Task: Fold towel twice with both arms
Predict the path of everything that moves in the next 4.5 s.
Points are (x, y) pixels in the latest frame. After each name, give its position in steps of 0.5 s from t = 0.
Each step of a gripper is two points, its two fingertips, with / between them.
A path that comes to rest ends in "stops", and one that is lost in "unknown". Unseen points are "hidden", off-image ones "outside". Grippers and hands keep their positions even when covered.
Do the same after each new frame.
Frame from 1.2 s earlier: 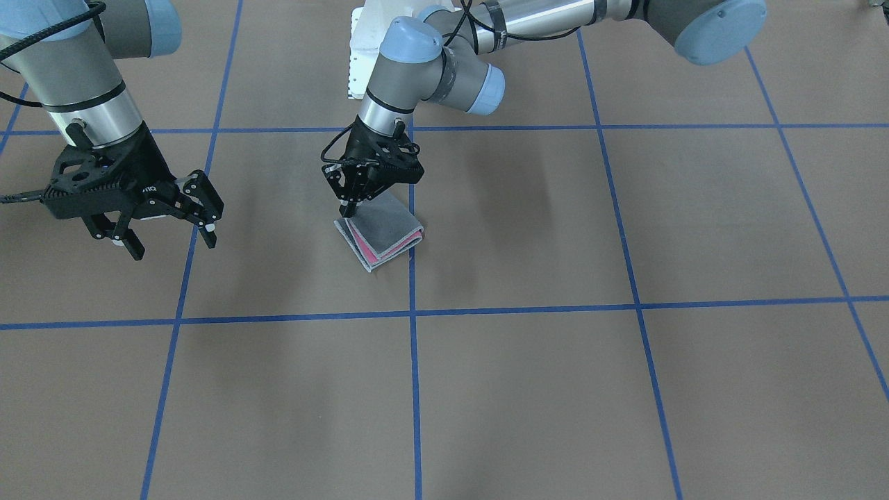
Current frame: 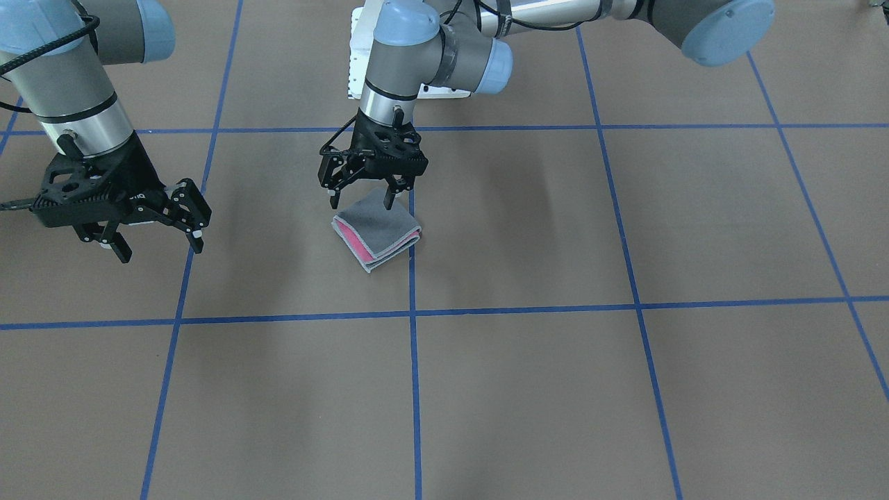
robot's left gripper: (385, 210)/(335, 208) (497, 192)/(441, 191) (683, 201)/(619, 195) outside/(824, 190) outside outside outside outside outside outside
robot's right gripper: (198, 249)/(132, 257) (107, 257)/(36, 267) outside outside outside outside outside stops

